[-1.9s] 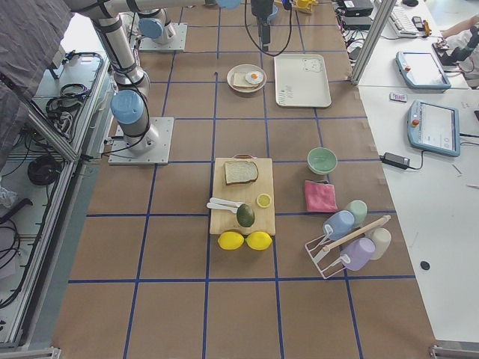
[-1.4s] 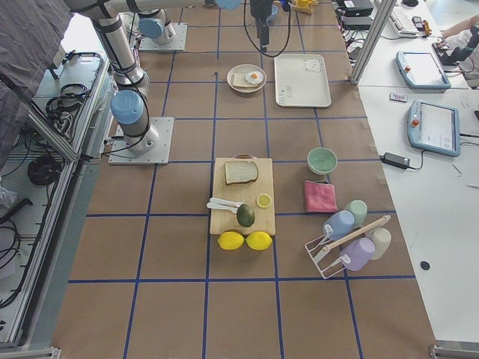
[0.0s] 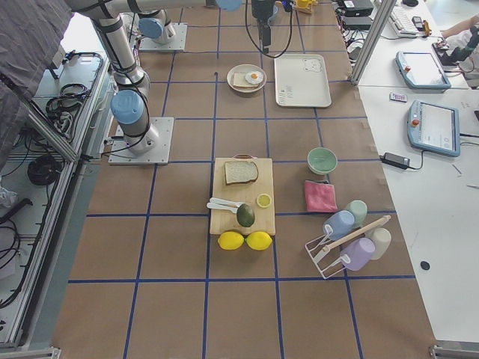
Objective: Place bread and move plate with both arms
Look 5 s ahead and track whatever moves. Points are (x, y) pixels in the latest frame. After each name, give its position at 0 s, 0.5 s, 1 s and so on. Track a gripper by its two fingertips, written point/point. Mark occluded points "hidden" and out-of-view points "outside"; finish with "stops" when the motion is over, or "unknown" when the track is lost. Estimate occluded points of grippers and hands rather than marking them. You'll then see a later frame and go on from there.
robot's right gripper: (262, 40)/(266, 53) (262, 41)/(265, 54) (262, 45)/(265, 58) (260, 90)/(259, 103) (250, 140)/(247, 154) (244, 152)/(241, 166) (243, 158)/(241, 170) (242, 160)/(240, 172) (241, 164)/(239, 173) (240, 167)/(239, 173) (239, 170)/(239, 172)

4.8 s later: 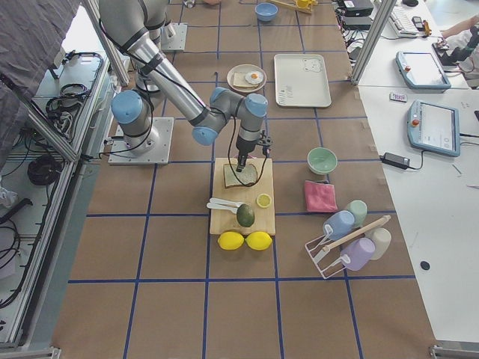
bread slice: (240, 175) (248, 157) (255, 138) (263, 120) (247, 81) (244, 76) (243, 75) (243, 76) stops
robot's right gripper: (239, 170)/(239, 172) (240, 167)/(239, 169) (246, 154)/(246, 156) (260, 114)/(260, 115) (246, 73)/(245, 74) (238, 67)/(237, 68) (240, 68)/(240, 69) (243, 68)/(242, 69) (246, 66)/(244, 70) (253, 57)/(248, 67) (274, 47)/(271, 59)

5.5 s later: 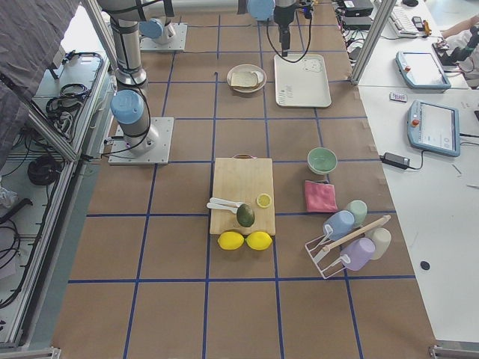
bread slice: (244, 79) (244, 79) (244, 79) (244, 79) (244, 79) (244, 79) (244, 79) (244, 79) (247, 78) (250, 76) (263, 74)
round cream plate: (246, 79) (246, 79) (246, 79) (246, 79) (246, 79) (246, 79) (246, 79) (246, 79) (249, 77) (252, 75) (266, 73)
robot's left gripper: outside outside outside outside outside/(255, 1) (253, 27)/(257, 34) (249, 53)/(252, 59) (245, 62)/(247, 67) (243, 67)/(244, 68) (247, 65)/(247, 65) (262, 57)/(262, 57)
robot's right gripper: (282, 43)/(284, 56) (276, 35)/(280, 48) (263, 32)/(268, 46) (261, 34)/(266, 48) (262, 34)/(267, 48) stops

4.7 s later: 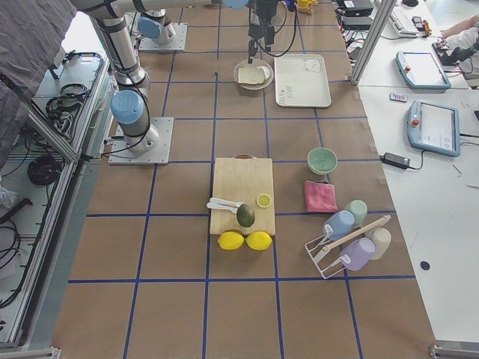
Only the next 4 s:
bread slice: (251, 76) (269, 73) (288, 71) (297, 71) (298, 73) stops
round cream plate: (253, 75) (271, 72) (290, 70) (299, 70) (300, 71) stops
robot's left gripper: (250, 62)/(250, 62) (269, 55)/(269, 55) (286, 58)/(287, 58) (292, 62)/(292, 62) (293, 62)/(293, 63) (289, 46)/(294, 50) (274, 10)/(280, 15) outside outside

